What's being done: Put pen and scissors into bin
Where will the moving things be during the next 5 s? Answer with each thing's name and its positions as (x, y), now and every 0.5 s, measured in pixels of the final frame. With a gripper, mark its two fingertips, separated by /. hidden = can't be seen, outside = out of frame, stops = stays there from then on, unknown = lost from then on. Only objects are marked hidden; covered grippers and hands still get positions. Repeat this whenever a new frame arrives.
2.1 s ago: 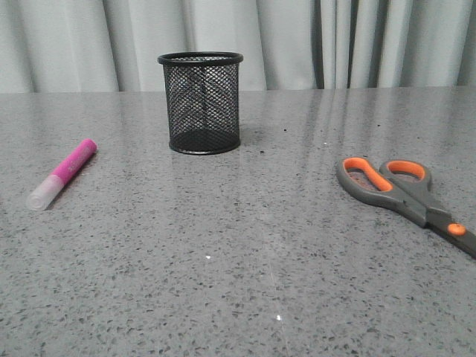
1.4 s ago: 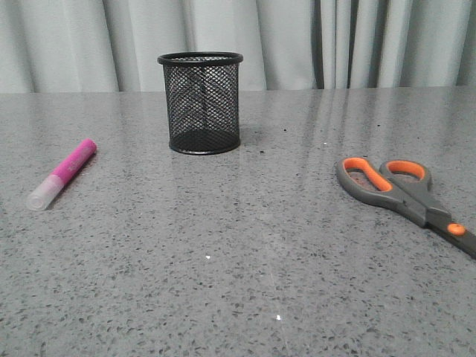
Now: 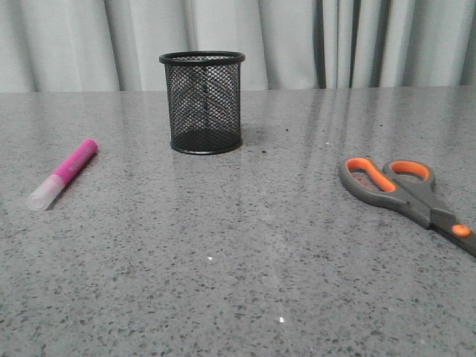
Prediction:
pink pen: (62, 175) (62, 175) (62, 175) (63, 175) (64, 175) hidden hidden (216, 26) (194, 83) (196, 89) (196, 89)
left gripper: outside outside (7, 102)/(42, 95) (47, 157)/(81, 150) (68, 162)/(94, 161) outside outside (208, 2)/(216, 0) (193, 6)/(196, 0) outside outside

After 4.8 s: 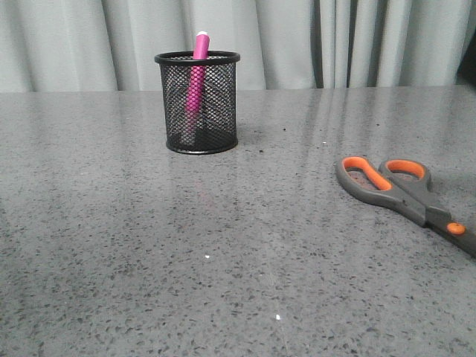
pink pen: (196, 89) (196, 89) (196, 89) (196, 89) (196, 89) (196, 89) (202, 89) (206, 89) (218, 88) (227, 88) (227, 88)
gray and orange scissors: (409, 199) (409, 199) (408, 199) (369, 171) (234, 50) (176, 7) (180, 40) (184, 46) (187, 49) stops
right gripper: outside (393, 196)/(461, 177) (377, 228)/(444, 207) (388, 213)/(416, 205) outside (165, 6)/(178, 4) (170, 40)/(187, 37) (171, 47)/(192, 44) outside outside outside

